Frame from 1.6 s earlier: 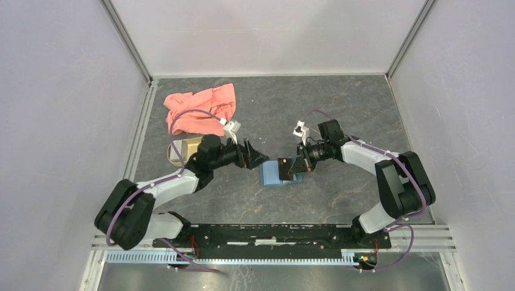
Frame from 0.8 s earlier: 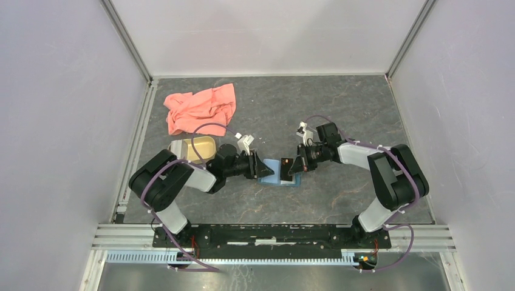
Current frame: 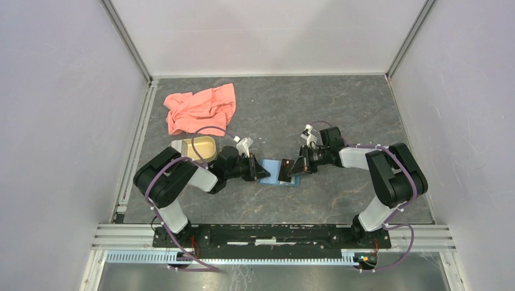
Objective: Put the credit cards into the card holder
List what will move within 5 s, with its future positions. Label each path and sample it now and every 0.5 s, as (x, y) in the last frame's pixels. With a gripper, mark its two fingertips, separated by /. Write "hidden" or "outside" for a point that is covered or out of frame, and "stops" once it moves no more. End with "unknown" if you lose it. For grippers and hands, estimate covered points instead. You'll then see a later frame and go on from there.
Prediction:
black credit card: (286, 170) (285, 171) (283, 172) (280, 173) (278, 172) (277, 172) (277, 171) (276, 171) stops

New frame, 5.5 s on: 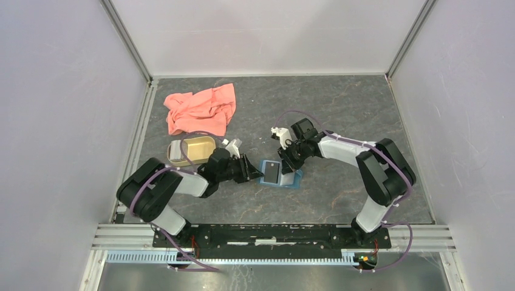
black credit card: (271, 172) (270, 173) (272, 170) (272, 170) (272, 170) (274, 169) (276, 169) (281, 168) (285, 169) (289, 169) (291, 169)
robot's left gripper: (260, 175)/(263, 175) (250, 159)/(261, 160) (256, 172)/(263, 171) (261, 171)/(266, 170) (264, 173)/(269, 172) (266, 173)/(271, 171) (271, 170)/(275, 168) (274, 167)/(276, 166) (282, 168)/(285, 166) (289, 167)/(291, 166) (284, 165)/(287, 164)
robot's right gripper: (283, 172)/(284, 170) (280, 176)/(279, 174) (283, 177)/(283, 177) (284, 176)/(284, 176) (284, 176)/(284, 176) (284, 176)/(284, 176) (283, 176)/(283, 176) (289, 170)/(289, 169) (288, 166)/(289, 165) (296, 155)/(297, 154) (291, 166)/(292, 165)

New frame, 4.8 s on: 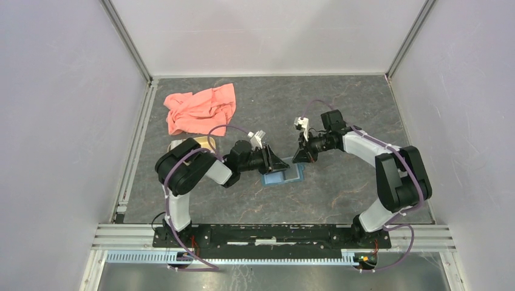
silver credit card: (175, 150) (175, 150) hidden hidden (176, 150) (176, 150) (177, 151) (177, 151) (186, 152) (214, 154) (242, 157)
robot's left gripper: (287, 168)/(289, 167) (269, 155)/(274, 155) (196, 137)/(215, 136) (167, 145)/(188, 144) (165, 148)/(184, 147) (165, 148)/(182, 147) (167, 147)/(180, 146) (173, 145)/(177, 145) (178, 145)/(178, 145) (182, 142)/(182, 142) (226, 139)/(226, 139)
robot's right gripper: (293, 161)/(293, 160) (292, 171)/(292, 171) (289, 165)/(289, 164) stops

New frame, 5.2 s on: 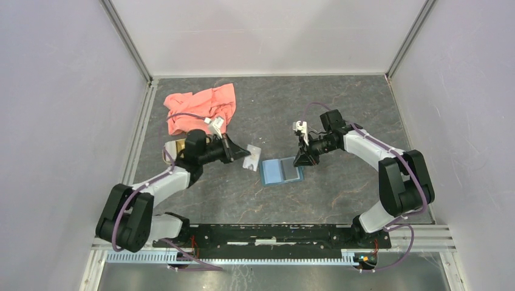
silver credit card: (252, 158) (263, 165) (270, 169) (275, 173) (276, 172) (276, 170) (279, 170) stops
robot's left gripper: (249, 152)/(249, 152) (268, 166)/(268, 166) (272, 169)/(272, 169) (272, 168)/(272, 168) (271, 165)/(271, 165) (272, 165)/(272, 165) (275, 165)/(275, 165) (278, 165)/(278, 165) (281, 165)/(281, 165) (283, 166)/(287, 164) (277, 165)/(285, 163)

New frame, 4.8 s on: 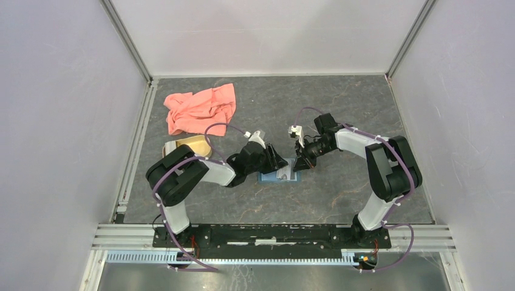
blue card holder: (279, 170) (274, 170) stops
black credit card: (288, 170) (283, 170) (279, 170) (278, 170) (278, 170) (278, 170) (278, 170) (278, 170) hidden hidden hidden
silver credit card: (283, 170) (278, 170) (274, 170) (273, 170) (273, 170) (273, 170) (273, 170) (273, 170) (278, 170) stops
robot's left gripper: (280, 165)/(287, 163) (274, 165)/(282, 163) (268, 164)/(279, 164) (265, 163)/(277, 163) (266, 164)/(276, 165) (271, 167)/(281, 167) (266, 166)/(276, 167) (266, 167)/(276, 168) (274, 170)/(283, 170) (271, 168)/(280, 169) (212, 137)/(233, 138)
robot's right gripper: (293, 170)/(293, 169) (293, 170)/(293, 169) (293, 169)/(294, 169) (293, 169)/(294, 169) (293, 169)/(294, 169) (293, 169)/(294, 169) (292, 171)/(292, 171) (290, 175)/(290, 175) (290, 175)/(290, 175) (293, 170)/(293, 170) (296, 157)/(297, 154)

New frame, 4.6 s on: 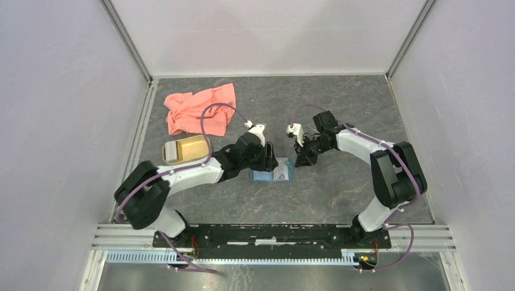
gold credit card: hidden hidden hidden hidden (176, 153) (176, 153) (174, 153) (173, 153) (175, 152) (206, 139) (223, 153)
robot's left gripper: (265, 162)/(277, 163) (182, 132)/(204, 130) (162, 144)/(184, 144) (159, 153)/(176, 151) (161, 151)/(175, 150) (164, 150)/(173, 149) (169, 148)/(171, 148) (172, 148)/(172, 148) (177, 143)/(177, 143) (204, 137)/(204, 137) (219, 150)/(219, 150)
robot's right gripper: (295, 165)/(295, 165) (295, 154)/(297, 142) (291, 163)/(291, 148) (292, 166)/(291, 152) (292, 167)/(291, 154) (292, 167)/(291, 154) (292, 168)/(291, 155) (292, 168)/(291, 155) (292, 168)/(291, 156) (297, 171)/(294, 158) (304, 165)/(302, 147)

